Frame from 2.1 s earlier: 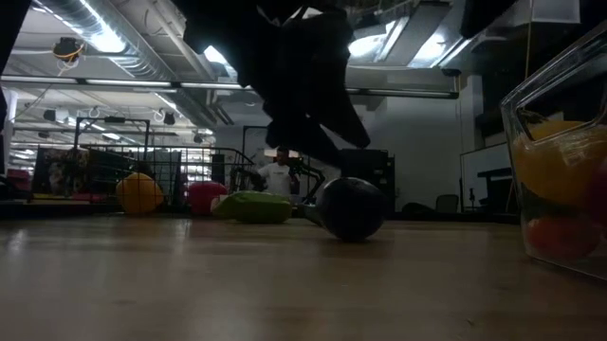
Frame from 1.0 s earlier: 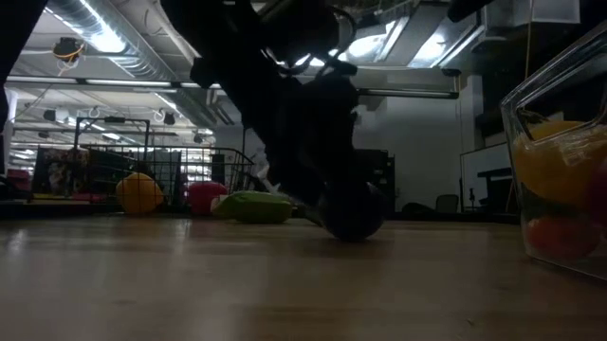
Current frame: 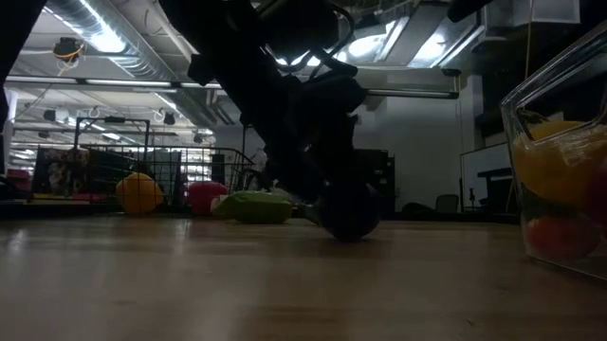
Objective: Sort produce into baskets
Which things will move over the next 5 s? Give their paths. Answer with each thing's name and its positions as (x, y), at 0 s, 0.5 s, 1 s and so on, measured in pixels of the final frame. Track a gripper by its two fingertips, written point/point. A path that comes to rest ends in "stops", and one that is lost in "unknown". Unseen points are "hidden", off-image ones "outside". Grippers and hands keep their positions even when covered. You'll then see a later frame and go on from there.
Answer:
dark round avocado: (348, 208) (338, 164) (328, 120) (318, 76) (283, 97) (248, 118) (228, 131) (228, 131) (226, 131) (217, 145) (205, 161)
robot's left gripper: (339, 214)/(366, 204) (345, 195)/(369, 181) (346, 133)/(368, 111) (313, 86)/(331, 67) (260, 114)/(278, 106) (227, 132)/(247, 128) (220, 135)/(239, 132) (220, 135)/(239, 132) (218, 136)/(237, 134) (218, 136)/(237, 134) (188, 161)/(211, 161)
robot's right gripper: outside/(459, 6) outside/(458, 6) outside outside outside/(483, 45) (538, 28)/(485, 74) (525, 69)/(481, 106) (510, 76)/(477, 110) (504, 73)/(472, 105) stops

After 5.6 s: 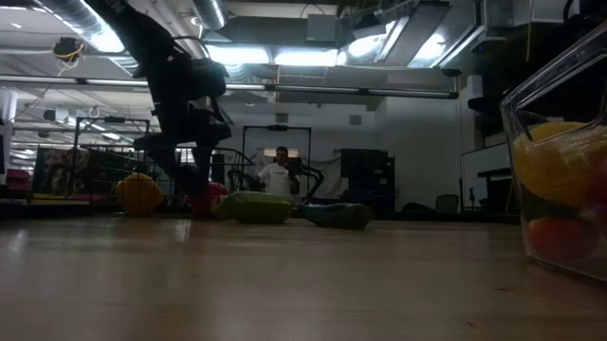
dark round avocado: (192, 180) (181, 187) (170, 194) (163, 198) (160, 198) (155, 199) stops
light green gourd: (254, 207) (254, 207) (254, 207) (254, 207) (254, 207) (254, 207) (254, 208) (260, 194) (276, 159) (241, 143) (201, 143)
robot's left gripper: (180, 183)/(206, 182) (209, 157)/(238, 149) (266, 102)/(285, 86) (283, 133)/(297, 133) (267, 187)/(279, 201) (264, 193)/(276, 207) (266, 206)/(273, 221) (270, 207)/(276, 216) (294, 167)/(299, 172) (246, 109)/(255, 109) (212, 150)/(227, 149)

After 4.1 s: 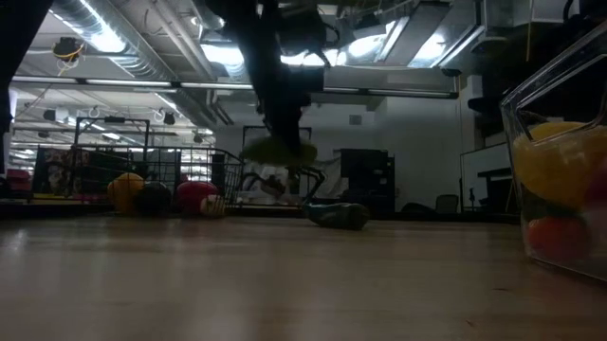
dark round avocado: (154, 199) (154, 199) (154, 199) (153, 199) (153, 199) (161, 199) (166, 199) stops
light green gourd: (279, 152) (231, 141) (199, 151) (193, 177) (193, 188) (202, 196) (211, 198) stops
robot's left gripper: (292, 154)/(297, 158) (232, 109)/(242, 108) (211, 159)/(227, 157) (194, 181)/(212, 179) (195, 181)/(213, 180) (205, 174)/(231, 168) (246, 106)/(265, 89) (309, 63)/(322, 39) (357, 121)/(364, 121) (348, 196)/(344, 209) (331, 213)/(332, 218)

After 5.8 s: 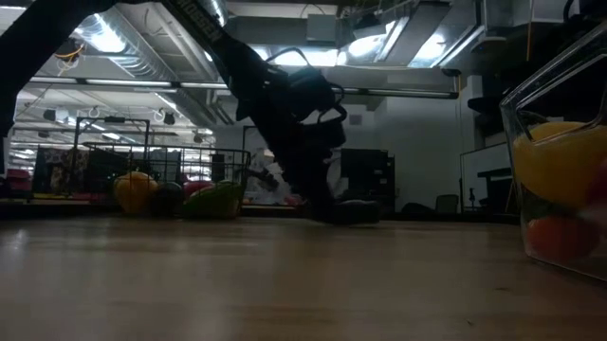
dark green cucumber: (343, 212) (314, 170) (285, 128) (233, 143) (206, 171) (196, 190) (196, 197) stops
robot's left gripper: (332, 215)/(335, 215) (341, 176)/(346, 174) (288, 122)/(294, 120) (218, 142)/(227, 142) (196, 172)/(205, 172) (189, 187)/(200, 188) (192, 182)/(208, 182) (210, 120)/(223, 111) (227, 82)/(230, 72) (207, 53)/(207, 53) (176, 42)/(176, 42)

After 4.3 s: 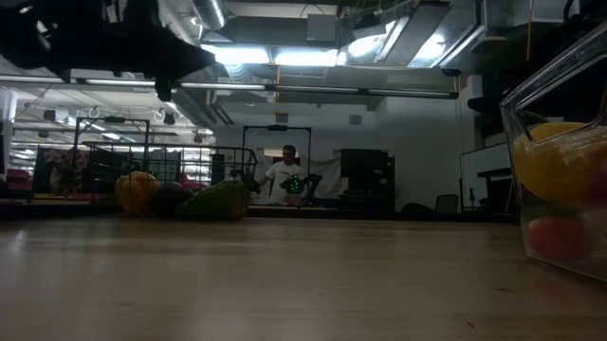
robot's left gripper: (218, 60)/(218, 59) (187, 44)/(187, 44) (169, 40)/(169, 40) (156, 30)/(156, 30) (161, 69)/(161, 69) (162, 87)/(162, 87) stops

